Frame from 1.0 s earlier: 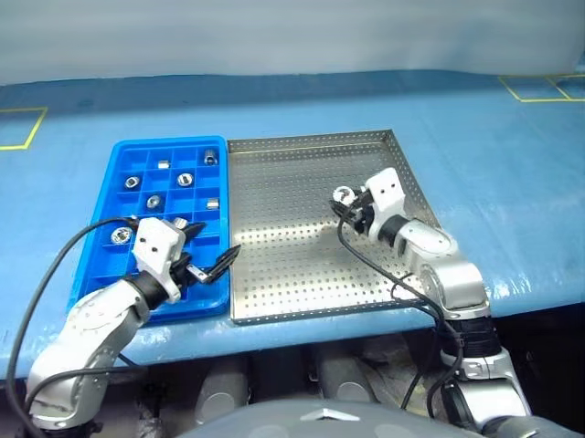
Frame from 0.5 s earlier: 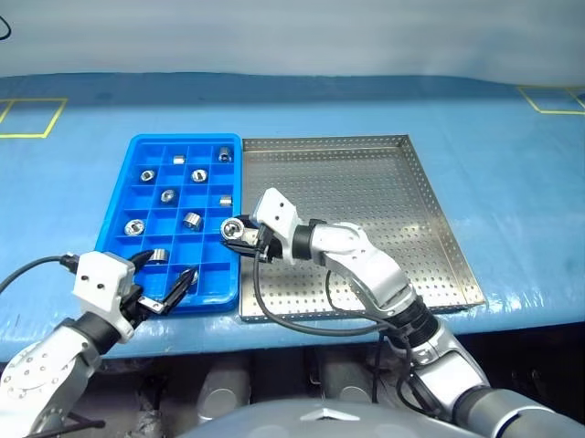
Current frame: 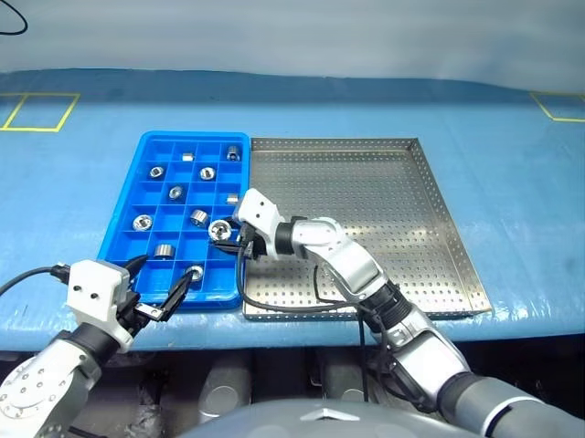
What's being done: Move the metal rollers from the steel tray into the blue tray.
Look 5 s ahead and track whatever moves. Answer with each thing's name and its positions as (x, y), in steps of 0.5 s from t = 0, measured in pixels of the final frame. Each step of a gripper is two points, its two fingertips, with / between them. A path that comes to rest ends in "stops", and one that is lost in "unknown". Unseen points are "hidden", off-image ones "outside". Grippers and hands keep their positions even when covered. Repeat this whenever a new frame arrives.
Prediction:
silver metal roller: (219, 231) (225, 247) hidden hidden hidden hidden hidden hidden hidden hidden hidden
left gripper: (147, 255)/(193, 272) (156, 245)/(201, 262) (202, 218)/(240, 240) (249, 192)/(282, 218) (255, 188)/(288, 216) (259, 193)/(292, 221) (253, 181)/(290, 206) (249, 181)/(285, 206) (247, 182)/(283, 207) (246, 184)/(282, 209) (242, 178)/(279, 202)
right gripper: (209, 243)/(222, 219) (207, 241)/(223, 204) (264, 208)/(289, 176) (331, 196)/(365, 170) (341, 189)/(378, 164) (303, 200)/(335, 172) (308, 194)/(340, 167) (324, 194)/(356, 168) stops

